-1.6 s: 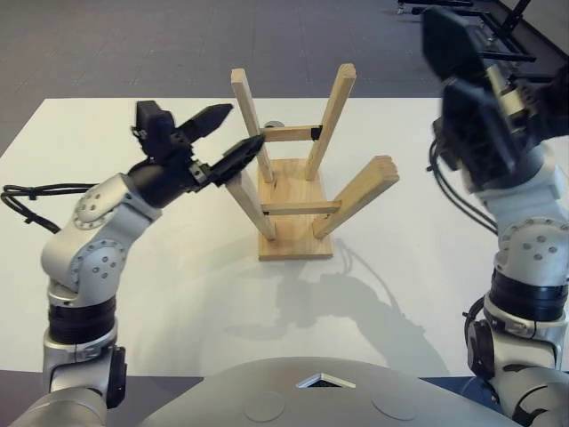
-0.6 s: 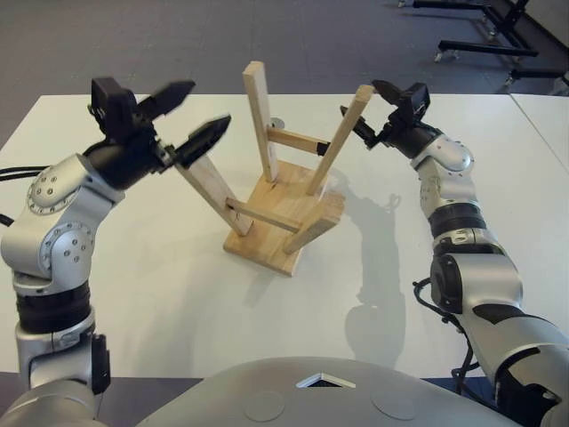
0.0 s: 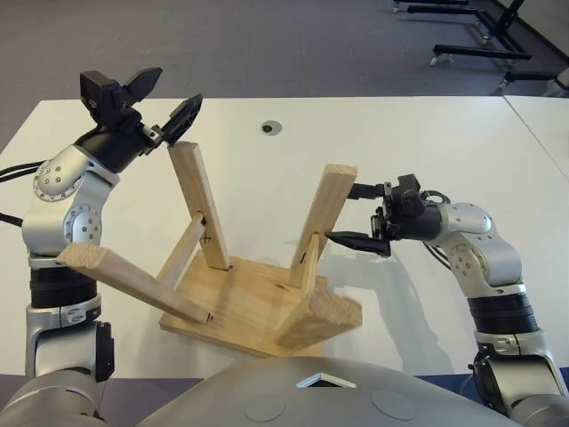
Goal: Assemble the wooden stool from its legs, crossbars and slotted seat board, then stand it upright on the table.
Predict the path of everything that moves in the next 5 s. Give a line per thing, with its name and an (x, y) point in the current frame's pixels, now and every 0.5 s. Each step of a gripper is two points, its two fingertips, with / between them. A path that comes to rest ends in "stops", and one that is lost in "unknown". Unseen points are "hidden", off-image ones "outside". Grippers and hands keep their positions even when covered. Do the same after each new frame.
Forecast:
wooden stool: (242, 270) (251, 282) (256, 288) (255, 287) (255, 269) (260, 227) (266, 186) (274, 181) (278, 179) (280, 182) (281, 189)
left gripper: (162, 68)/(202, 94) (129, 116)/(166, 144) (131, 207)/(156, 243) (179, 302)/(187, 349) (202, 288)/(210, 334) (199, 248)/(212, 288) (196, 207)/(213, 241) (211, 203)/(232, 232) (227, 209)/(242, 236) (236, 223)/(244, 246) (237, 233)/(243, 249)
right gripper: (334, 189)/(325, 234) (360, 201)/(352, 241) (363, 235)/(359, 281) (336, 276)/(339, 336) (324, 267)/(324, 324) (315, 243)/(306, 287) (307, 220)/(289, 251) (321, 216)/(307, 252) (324, 218)/(311, 249) (320, 225)/(309, 246) (319, 233)/(311, 246)

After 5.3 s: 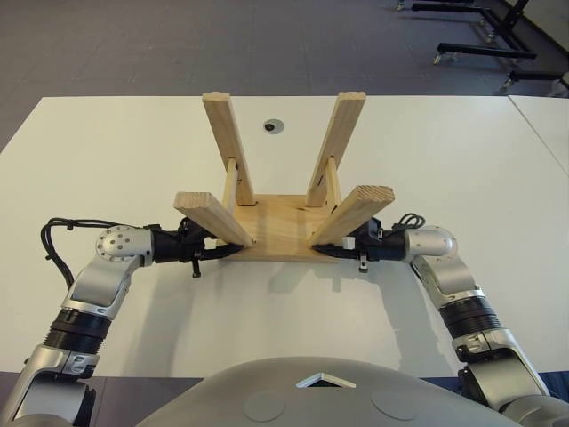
wooden stool: (280, 190) (276, 200) (271, 210) (269, 213) (269, 213) (273, 217) (279, 222) (284, 227) (297, 189) (269, 166) (258, 143)
left gripper: (238, 234)/(244, 246) (224, 222)/(232, 234) (210, 211)/(219, 221) (164, 181)/(170, 188) (197, 239)/(198, 261) (208, 265)/(208, 291) (204, 271)/(207, 293) (200, 276)/(206, 294) (199, 246)/(207, 252) (186, 206)/(190, 201) (164, 153)/(149, 141)
right gripper: (319, 234)/(311, 247) (321, 219)/(314, 227) (323, 204)/(316, 207) (365, 154)/(360, 154) (348, 220)/(351, 244) (347, 248)/(350, 277) (355, 250)/(354, 273) (364, 252)/(358, 268) (390, 207)/(388, 209) (344, 182)/(340, 177) (309, 141)/(306, 125)

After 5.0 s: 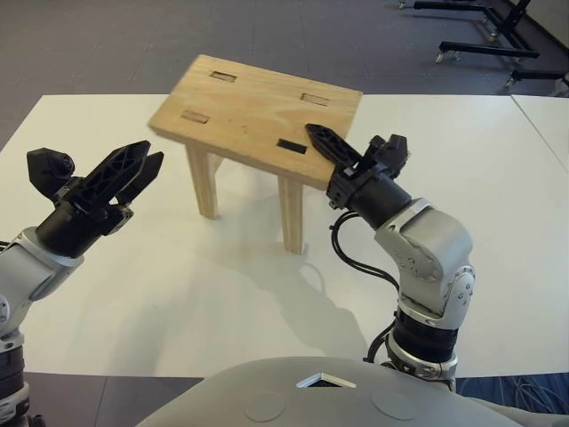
wooden stool: (258, 143) (258, 146) (263, 143) (269, 140) (274, 137) (273, 100) (285, 86) (285, 100) (284, 109) (280, 106) (280, 106)
left gripper: (164, 153)/(149, 141) (182, 159)/(172, 152) (199, 146)/(199, 149) (217, 134)/(226, 147) (234, 121)/(252, 144) (229, 87)/(252, 101) (229, 77)/(254, 93) (187, 54)/(225, 61) (161, 40)/(206, 43) (172, 38)/(221, 44) (155, 31)/(215, 38)
right gripper: (309, 141)/(306, 125) (303, 131)/(300, 115) (304, 125)/(295, 130) (306, 120)/(290, 146) (307, 114)/(285, 161) (300, 64)/(272, 105) (348, 52)/(316, 86) (364, 41)/(322, 70) (376, 33)/(328, 59) (373, 20)/(323, 48) (389, 9)/(331, 32)

